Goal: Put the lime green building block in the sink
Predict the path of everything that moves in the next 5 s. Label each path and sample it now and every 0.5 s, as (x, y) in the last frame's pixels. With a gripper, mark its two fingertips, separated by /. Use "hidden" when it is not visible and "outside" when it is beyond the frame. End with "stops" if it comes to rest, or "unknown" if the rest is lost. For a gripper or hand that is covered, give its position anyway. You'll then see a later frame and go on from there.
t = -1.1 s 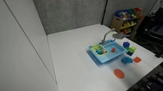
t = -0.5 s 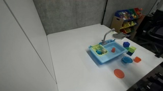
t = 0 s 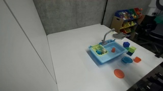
lime green building block: (132, 50) (132, 50) (132, 50) (132, 50) (132, 50) (132, 50) (132, 50) (132, 50) (132, 48) (131, 47) (129, 44)
gripper: (147, 35)/(137, 37) (142, 38)/(133, 39) (140, 42)/(132, 43) (140, 44)/(132, 45) (140, 45)/(132, 46) (138, 46)/(132, 47) (137, 45)/(132, 47) (137, 48)/(132, 50) (135, 48)/(130, 50) (133, 48)/(130, 49) (131, 43)/(128, 45)

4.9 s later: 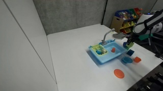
lime green building block: (130, 44) (127, 44) (125, 44) (123, 45) (119, 45) (117, 46) (116, 47) stops
gripper: (132, 44)/(128, 45) (127, 43)/(124, 44) (126, 43)/(122, 45) (125, 44)/(121, 45) (120, 44)/(118, 45) (118, 44)/(115, 46) (117, 45)/(114, 47) (118, 44)/(114, 47) (118, 43)/(113, 46) (121, 41)/(116, 44) (128, 36)/(123, 39)

